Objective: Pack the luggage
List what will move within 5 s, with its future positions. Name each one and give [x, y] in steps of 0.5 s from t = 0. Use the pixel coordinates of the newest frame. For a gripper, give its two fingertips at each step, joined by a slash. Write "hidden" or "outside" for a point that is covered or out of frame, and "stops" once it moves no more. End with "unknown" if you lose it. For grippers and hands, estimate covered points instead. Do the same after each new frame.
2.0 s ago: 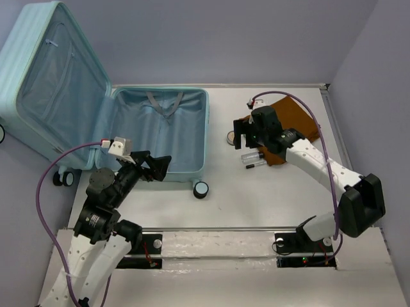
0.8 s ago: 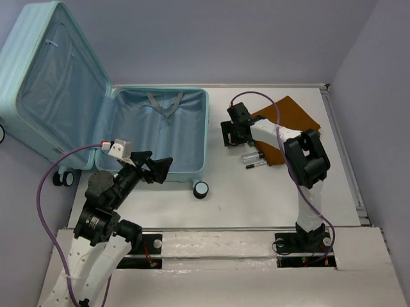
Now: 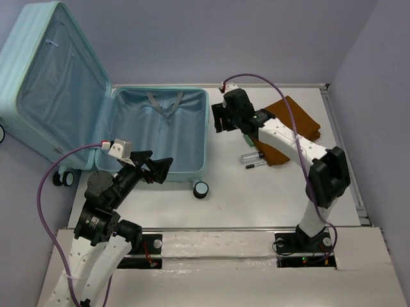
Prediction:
clear bottle with black cap: [252, 157] [252, 157] [252, 157] [252, 157] [250, 155] [248, 152] [247, 152] [233, 149] [177, 143] [156, 161] [156, 162]
robot's right gripper: [215, 125]/[230, 121] [177, 136]/[194, 128] [251, 153]/[270, 155] [245, 157]/[264, 160] [242, 154]/[259, 157] [242, 148]/[260, 145] [241, 158]/[250, 154] [236, 149]/[243, 147] [177, 134]/[194, 126] [256, 156]/[271, 160] [253, 162]/[265, 166]

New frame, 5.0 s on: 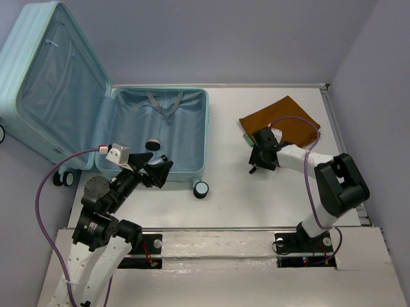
slim clear vial with black cap: [257, 166] [250, 167] [174, 149] [125, 134] stops
small green tube: [249, 140] [249, 140] [249, 140] [249, 140] [249, 140] [247, 142] [218, 138] [171, 150] [158, 153] stops
folded brown cloth: [280, 130] [280, 130] [280, 130] [280, 130] [280, 130] [280, 130] [280, 130] [280, 130] [278, 129] [273, 125] [272, 133]
robot's left gripper: [153, 152]/[172, 160] [153, 153]/[172, 160] [153, 152]/[172, 160] [153, 152]/[172, 160] [154, 152]/[172, 160] [154, 152]/[172, 160] [153, 152]/[172, 158] [157, 153]/[174, 158] [161, 154]/[178, 159] [162, 154]/[179, 159] [167, 149]/[184, 153]
robot's right gripper: [253, 162]/[265, 166] [252, 162]/[253, 163] [177, 122]/[192, 119] [241, 134]/[246, 134] [247, 139]/[252, 138] [246, 142]/[250, 141] [196, 119]/[205, 116] [276, 128]/[292, 139] [299, 134]/[309, 149] [293, 129]/[301, 142] [295, 136]/[296, 136]

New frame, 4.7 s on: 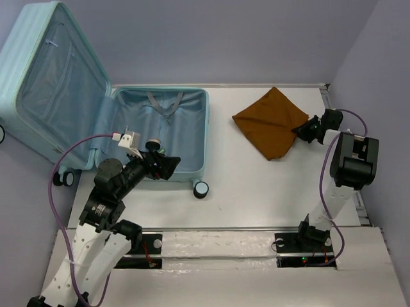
folded brown cloth: [271, 123] [273, 141] [274, 155] [273, 154] [272, 154] [270, 153] [268, 149] [236, 126] [178, 119] [151, 132] [151, 132]
robot's left gripper: [162, 153]/[180, 157] [191, 153]/[207, 158] [240, 137]/[263, 144] [240, 125]/[258, 131] [241, 137]/[258, 142] [247, 141]/[256, 144] [248, 144]/[248, 144] [229, 117]/[229, 117] [125, 105]/[144, 96] [61, 154]/[83, 133] [48, 155]/[66, 137]
robot's right gripper: [293, 132]/[294, 133] [297, 158]/[298, 159] [297, 161]/[297, 161] [295, 158]/[295, 158] [289, 152]/[302, 165] [286, 150]/[289, 154] [283, 146]/[284, 148] [261, 115]/[263, 116] [173, 102]/[184, 106] [176, 112]/[190, 113] [189, 124]/[203, 120]

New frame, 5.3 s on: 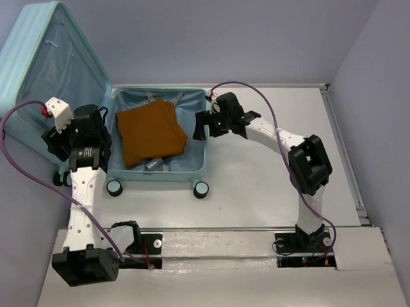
light blue suitcase: [106, 106] [107, 105] [150, 110] [182, 124] [203, 129] [203, 139] [203, 143] [203, 143] [205, 138] [199, 131] [185, 121]
clear bottle with black cap: [156, 162] [159, 161] hidden hidden [211, 180] hidden hidden hidden hidden hidden hidden
folded brown cloth: [151, 132] [152, 132] [155, 131] [185, 140] [204, 146] hidden hidden hidden hidden hidden hidden
robot's left gripper: [48, 150]/[60, 137] [54, 139]/[54, 139] [155, 136]/[155, 136] [147, 127]/[173, 125] [138, 103]/[161, 95] [125, 86]/[146, 75] [133, 59]/[153, 51] [149, 66]/[164, 59] [168, 82]/[178, 80] [130, 109]/[139, 105] [138, 149]/[150, 147]
robot's right gripper: [193, 138]/[208, 134] [205, 140]/[206, 140] [206, 140]/[207, 140] [227, 145]/[228, 145] [249, 137]/[267, 140] [288, 84]/[298, 87] [243, 147]/[243, 147] [219, 191]/[219, 191] [244, 169]/[244, 169] [250, 145]/[250, 145] [211, 84]/[229, 84]

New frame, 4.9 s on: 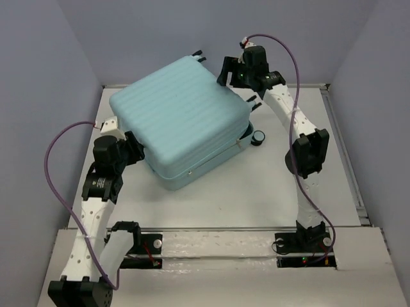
light blue suitcase: [184, 121] [185, 120] [187, 120] [189, 120] [193, 120] [201, 119] [204, 119] [204, 119] [205, 119] [204, 122] [200, 125]
robot's left gripper: [132, 149]/[144, 146] [158, 152]/[169, 151] [168, 153]/[178, 153] [172, 161]/[182, 161] [180, 165]/[189, 164] [195, 161]/[205, 161] [168, 111]/[186, 110] [123, 98]/[137, 88] [139, 123]/[149, 113] [135, 145]/[147, 136] [125, 126]/[141, 117]
robot's right gripper: [215, 82]/[232, 83] [236, 109]/[238, 108] [219, 177]/[226, 173] [212, 169]/[215, 166] [212, 180]/[212, 180] [200, 210]/[200, 210] [212, 185]/[213, 184] [259, 154]/[259, 154] [253, 136]/[253, 136] [245, 123]/[247, 123] [247, 116]/[256, 118]

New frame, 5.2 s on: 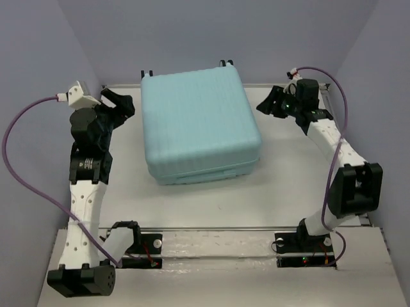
light blue suitcase: [199, 125] [199, 125] [198, 124] [196, 123] [195, 122] [195, 121] [195, 119] [195, 115] stops
robot's left gripper: [112, 108]/[130, 97] [180, 154]/[182, 154] [206, 187]/[211, 188] [206, 175]/[211, 175] [205, 173]/[210, 174] [212, 173]/[217, 174] [218, 169]/[224, 170] [220, 161]/[226, 161] [160, 125]/[179, 122] [121, 118]/[140, 107] [142, 111]/[159, 103]
robot's right gripper: [257, 108]/[265, 110] [265, 155]/[267, 155] [256, 158]/[262, 155] [252, 166]/[255, 164] [250, 164]/[254, 161] [248, 163]/[249, 162] [246, 166]/[246, 166] [228, 173]/[228, 173] [219, 173]/[219, 173] [223, 174]/[223, 174] [214, 187]/[214, 187]

